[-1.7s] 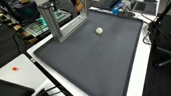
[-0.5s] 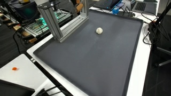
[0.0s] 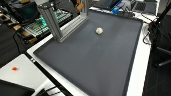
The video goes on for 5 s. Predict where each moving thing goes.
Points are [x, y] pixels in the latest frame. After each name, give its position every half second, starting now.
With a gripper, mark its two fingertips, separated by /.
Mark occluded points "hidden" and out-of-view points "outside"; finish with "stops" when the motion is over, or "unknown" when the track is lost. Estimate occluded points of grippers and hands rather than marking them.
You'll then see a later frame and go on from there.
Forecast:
wooden dough roller: [80, 6] [79, 6] [79, 6] [79, 6] [79, 6] [79, 6] [80, 5] [81, 5] [86, 5] [92, 6] [94, 12]

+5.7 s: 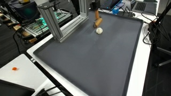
white dough: [99, 31] [100, 31] [102, 32] [103, 33] [104, 34] [105, 35] [105, 35] stops
wooden dough roller: [98, 20] [97, 25] [99, 26] [101, 27] [102, 28] [104, 28] [105, 30] [107, 31] [105, 30] [102, 29] [100, 29]
black robot gripper: [94, 7]/[98, 5] [94, 13]/[98, 10] [96, 15]/[100, 12] [97, 15]/[102, 13] [99, 16]/[103, 13] [100, 16]/[105, 14] [101, 17]/[106, 15] [102, 19]/[107, 16] [101, 18]/[106, 16] [99, 18]/[104, 15] [97, 18]/[102, 15]

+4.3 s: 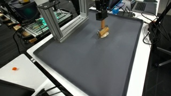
wooden dough roller: [103, 30] [101, 29] [101, 29] [103, 29] [105, 30] [107, 30] [107, 30] [107, 30] [106, 29] [105, 29] [103, 28]
black robot gripper: [100, 18]/[105, 15] [98, 18]/[103, 15] [99, 18]/[103, 15] [101, 18]/[105, 15] [102, 18]/[106, 15] [104, 18]/[108, 16] [104, 19]/[108, 16] [103, 18]/[108, 16] [102, 18]/[108, 15] [101, 17]/[107, 15] [100, 16]/[106, 14]

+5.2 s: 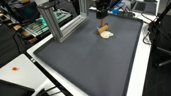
wooden dough roller: [103, 27] [106, 28] [110, 30] [112, 31] [110, 30] [107, 30] [104, 29] [103, 29] [105, 30] [108, 33] [110, 34]
black robot gripper: [100, 16]/[105, 14] [103, 17]/[108, 14] [106, 18]/[111, 15] [108, 19]/[112, 16] [106, 18]/[111, 16] [104, 18]/[108, 15] [102, 17]/[106, 15] [100, 17]/[106, 15] [101, 18]/[107, 16] [104, 20]/[110, 18] [105, 21]/[111, 19]

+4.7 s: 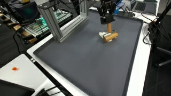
wooden dough roller: [110, 34] [109, 34] [108, 32] [106, 31] [103, 29] [101, 28] [103, 29] [107, 32] [108, 32] [108, 33] [107, 32]
black robot gripper: [105, 21]/[111, 19] [104, 21]/[111, 19] [103, 20]/[109, 18] [102, 19]/[108, 16] [100, 17]/[105, 15] [98, 16]/[103, 14] [100, 18]/[106, 15] [103, 20]/[109, 17] [103, 20]/[109, 18] [104, 21]/[110, 18] [103, 20]/[108, 17]

